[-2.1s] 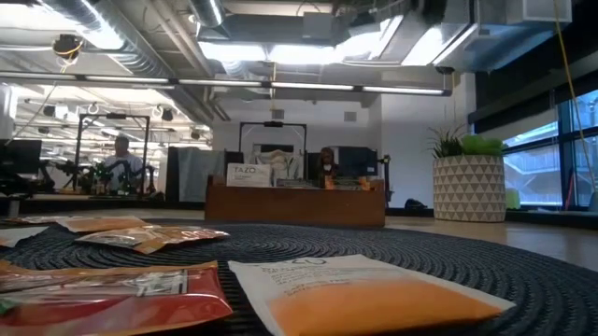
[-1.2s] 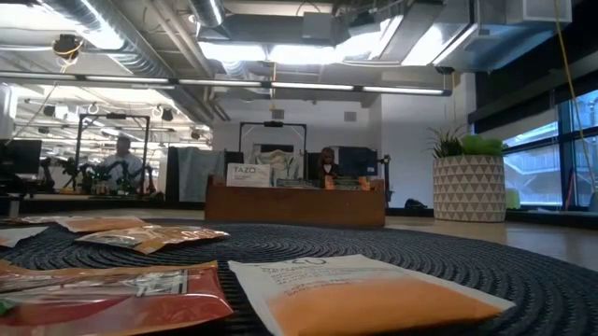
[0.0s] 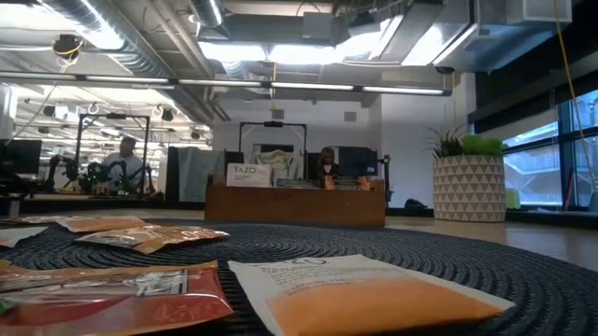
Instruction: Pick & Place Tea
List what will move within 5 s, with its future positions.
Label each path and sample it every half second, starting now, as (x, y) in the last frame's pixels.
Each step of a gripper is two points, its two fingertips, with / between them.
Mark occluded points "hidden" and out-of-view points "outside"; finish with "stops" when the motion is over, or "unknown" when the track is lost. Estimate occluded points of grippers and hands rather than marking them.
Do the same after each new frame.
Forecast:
dark green tea packet: hidden hidden hidden hidden hidden hidden hidden hidden (303, 102) (301, 135) (297, 172)
robot's right gripper: outside outside outside outside outside outside outside outside (297, 56)/(297, 56) (299, 114)/(299, 114) (293, 154)/(293, 154)

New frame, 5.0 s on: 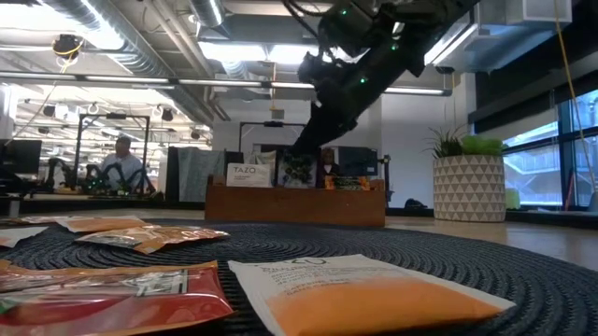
dark green tea packet: (297, 172) (300, 180) (298, 195) (298, 195) (298, 195) hidden (298, 195) stops
orange-red Ahmad tea packet: (152, 237) (152, 237) (152, 237) (152, 237) (152, 237) (153, 236) (157, 233) (165, 231) stops
robot's left gripper: outside outside outside (194, 14)/outside (135, 96)/(128, 86) (132, 1)/outside (113, 24)/(109, 18) (103, 158)/(95, 161) (111, 191)/(92, 197) (132, 196)/(106, 203) (148, 216)/(120, 235)
robot's right gripper: (293, 154)/(293, 154) (298, 157)/(299, 157) (297, 156)/(301, 156) (275, 91)/(275, 108) (242, 116)/(249, 134) (176, 177)/(188, 191) (182, 224)/(191, 226) (200, 242)/(205, 243) stops

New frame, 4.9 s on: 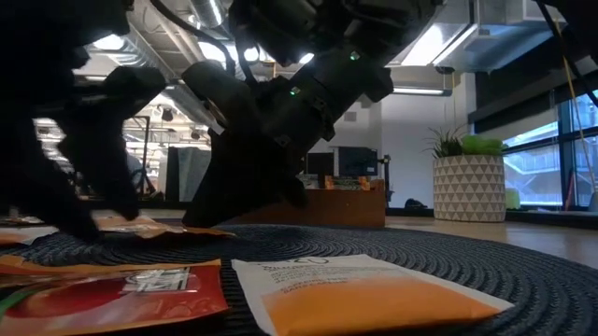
orange-red Ahmad tea packet: (163, 230) (170, 227) (170, 224) (167, 227) (165, 228) (142, 140) (257, 81) (300, 88) (311, 105) (325, 98) (329, 97)
white and orange Tazo tea packet: (361, 295) (366, 294) (365, 294) (365, 297) (365, 298) (374, 307) stops
robot's left gripper: (138, 213)/(107, 231) (165, 210)/(142, 232) (168, 193)/(157, 204) (161, 212)/(155, 217) (145, 222)/(145, 222) (145, 105)/(145, 105) (258, 55)/(258, 55) (306, 51)/(306, 51) (311, 87)/(311, 87) (325, 75)/(325, 75) (327, 71)/(327, 70)
robot's right gripper: (200, 243)/(205, 245) (201, 244)/(206, 246) (201, 244)/(206, 246) (201, 244)/(206, 246) (196, 240)/(201, 242) (240, 122)/(244, 125) (382, 39)/(382, 42) (377, 1)/(377, 17) (340, 48)/(344, 74) (329, 55)/(331, 71) (334, 61)/(334, 63)

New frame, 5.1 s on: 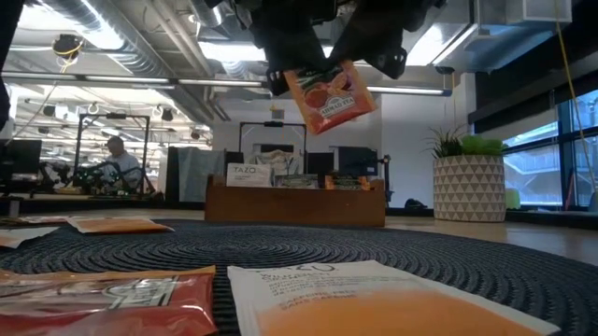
orange-red Ahmad tea packet: (330, 97) (351, 109) (355, 90) (354, 146) (352, 180) (349, 193) stops
robot's left gripper: (328, 71)/(328, 69) (313, 71)/(313, 64) outside outside outside outside (249, 17)/(245, 7) (250, 17)/(246, 7) (248, 14)/(244, 4) (250, 18)/(247, 10) (250, 19)/(247, 10)
robot's right gripper: (334, 62)/(334, 63) (351, 76)/(351, 76) (362, 68)/(362, 68) (363, 134)/(363, 134) (359, 159)/(360, 159) (359, 159)/(360, 160) (338, 116)/(341, 121) (345, 138)/(344, 141) (342, 168)/(341, 169) (351, 174)/(349, 175) (349, 174)/(349, 174)

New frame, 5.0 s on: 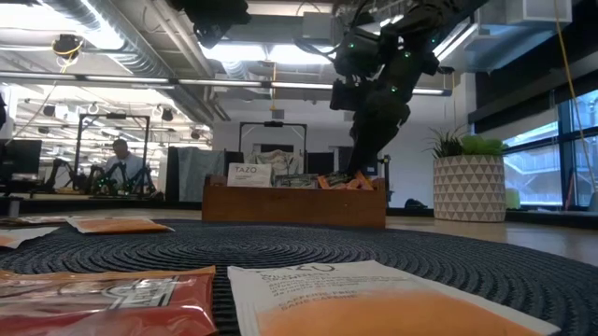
orange-red Ahmad tea packet: (349, 194) (347, 178) (349, 183) (349, 187) (350, 192) (350, 194) (350, 194) (350, 194) hidden (350, 194) (350, 194)
white and orange Tazo tea packet: (374, 307) (374, 307) (374, 307) (374, 307) (374, 307) (374, 307) (374, 307) (374, 307) (374, 305) (377, 295) (373, 288)
robot's left gripper: (250, 19)/(247, 10) (249, 20)/(246, 12) (248, 22)/(245, 13) (248, 22)/(245, 13) (248, 21)/(245, 13) outside outside outside (363, 234)/(373, 226) (348, 299)/(356, 307) (363, 289)/(373, 296)
robot's right gripper: (349, 174)/(349, 174) (350, 157)/(350, 157) (357, 164)/(357, 164) (361, 171)/(361, 171) (360, 164)/(364, 167) (321, 73)/(323, 90) (352, 14)/(348, 46) (360, 54)/(359, 92) (355, 126)/(365, 194) (354, 169)/(369, 241) (360, 196)/(373, 256)

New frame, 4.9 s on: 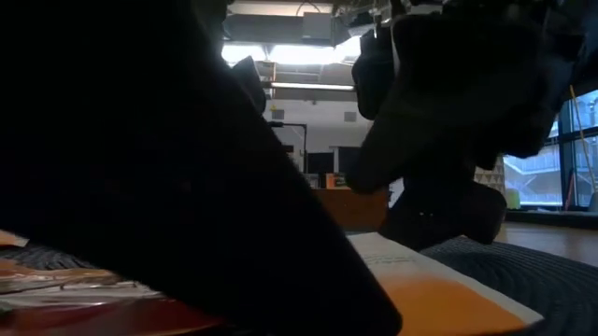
white and orange Tazo tea packet: (374, 289) (372, 282) (335, 242) (259, 101) (240, 99) (245, 161) (247, 172) (249, 182) stops
robot's left gripper: (360, 290)/(369, 297) (366, 289)/(376, 296) (360, 258)/(370, 258) outside outside outside outside outside outside (128, 14)/outside (84, 23)/outside
robot's right gripper: (358, 192)/(374, 258) (363, 220)/(369, 242) (357, 230)/(358, 231) (283, 63)/(283, 64) (258, 81)/(258, 81) (255, 141)/(255, 141) (256, 145)/(256, 145) (257, 145)/(262, 147) (232, 78)/(232, 89) (303, 6)/(297, 35) outside/(315, 22)

